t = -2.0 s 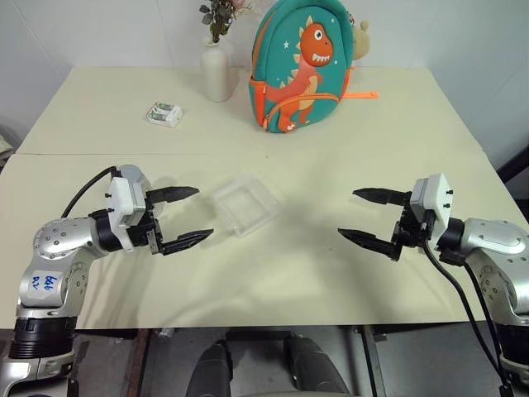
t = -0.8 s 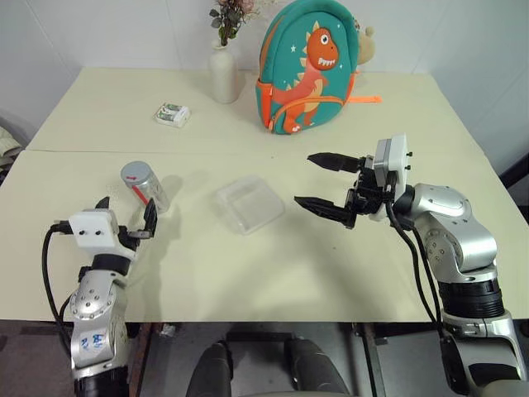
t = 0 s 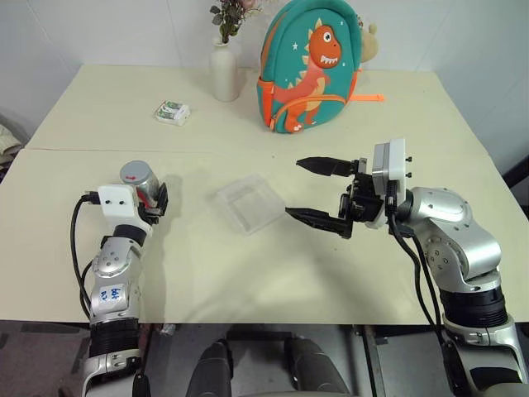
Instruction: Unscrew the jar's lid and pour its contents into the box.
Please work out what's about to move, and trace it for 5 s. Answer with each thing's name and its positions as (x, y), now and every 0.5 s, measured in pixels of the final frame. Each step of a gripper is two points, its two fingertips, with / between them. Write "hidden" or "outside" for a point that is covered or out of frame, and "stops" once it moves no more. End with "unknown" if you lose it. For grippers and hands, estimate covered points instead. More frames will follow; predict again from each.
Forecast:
silver jar with red stripe: (148, 191) (154, 179) (203, 175) (218, 176) (235, 183) (239, 184) (246, 190) (254, 202) (259, 210) (256, 208) (247, 201)
gray lid with red mark: (136, 173) (141, 160) (196, 153) (214, 154) (232, 161) (237, 163) (244, 168) (253, 178) (259, 186) (255, 185) (246, 178)
left gripper: (126, 180)/(164, 182) (138, 168)/(172, 171) (199, 161)/(223, 179) (215, 163)/(238, 182) (231, 173)/(253, 193) (236, 175)/(258, 195) (244, 179)/(263, 201) (258, 189)/(272, 213) (264, 195)/(276, 223) (261, 194)/(273, 221) (252, 187)/(264, 212)
right gripper: (296, 163)/(284, 209) (297, 160)/(283, 205) (268, 138)/(245, 173) (251, 136)/(225, 167) (235, 142)/(210, 174) (233, 146)/(209, 177) (237, 152)/(219, 183) (242, 163)/(236, 194) (244, 172)/(247, 204) (248, 166)/(249, 203) (252, 149)/(248, 192)

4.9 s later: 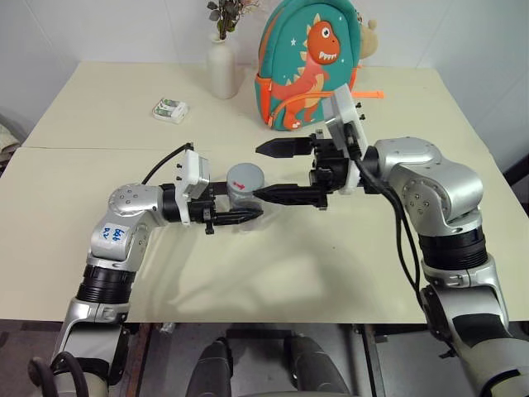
right gripper: (255, 150)/(252, 193) (243, 148)/(234, 187) (268, 146)/(259, 183) (261, 146)/(253, 185) (244, 149)/(234, 187) (287, 144)/(276, 180) (266, 148)/(258, 186) (244, 151)/(234, 188) (257, 148)/(248, 185) (290, 146)/(283, 180) (249, 147)/(240, 185)

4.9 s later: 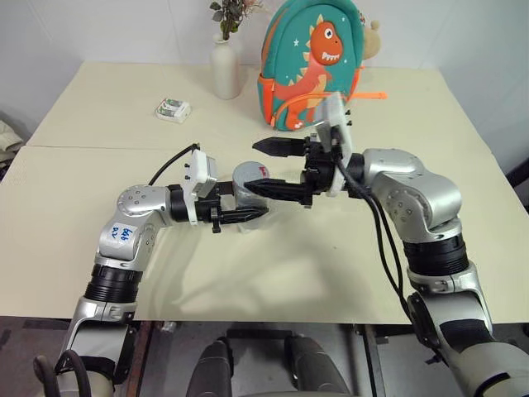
right gripper: (251, 146)/(243, 184) (238, 150)/(229, 189) (275, 145)/(266, 180) (293, 140)/(284, 175) (274, 144)/(265, 180) (255, 149)/(245, 186) (252, 152)/(243, 189) (257, 153)/(249, 190) (256, 152)/(249, 190) (249, 150)/(244, 189) (244, 154)/(238, 193)

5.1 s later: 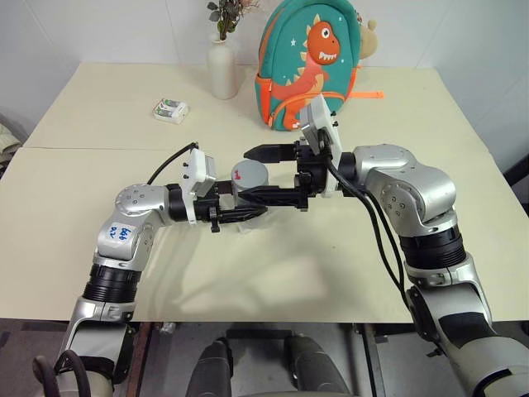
silver jar with red stripe: (250, 198) (248, 196) (247, 198) (239, 190) (234, 183) (201, 164) (183, 141) (197, 128) (212, 128) (227, 127) (167, 143)
gray lid with red mark: (250, 175) (248, 171) (277, 127) (354, 178) (345, 197) (342, 205) stops
left gripper: (255, 184)/(268, 209) (253, 183)/(267, 208) (251, 185)/(265, 209) (243, 179)/(258, 203) (237, 174)/(253, 196) (202, 156)/(221, 174) (178, 138)/(204, 154) (191, 126)/(218, 139) (206, 130)/(230, 128) (220, 134)/(241, 117) (149, 143)/(180, 139)
right gripper: (243, 155)/(237, 194) (240, 156)/(235, 184) (273, 111)/(263, 137) (359, 164)/(340, 178) (361, 166)/(337, 185) (337, 154)/(322, 193) (316, 147)/(307, 194) (318, 144)/(305, 187) (324, 137)/(307, 175) (331, 130)/(309, 164) (323, 135)/(303, 173)

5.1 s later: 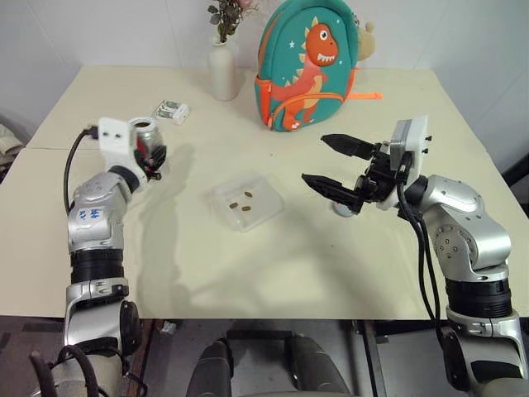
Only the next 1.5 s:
silver jar with red stripe: (151, 146) (136, 165) stops
left gripper: (131, 146)/(164, 146) (119, 161)/(154, 161) (112, 184)/(157, 187) (136, 167)/(169, 203)
right gripper: (321, 137)/(302, 175) (313, 143)/(297, 182) (313, 146)/(297, 185) (322, 164)/(307, 206)

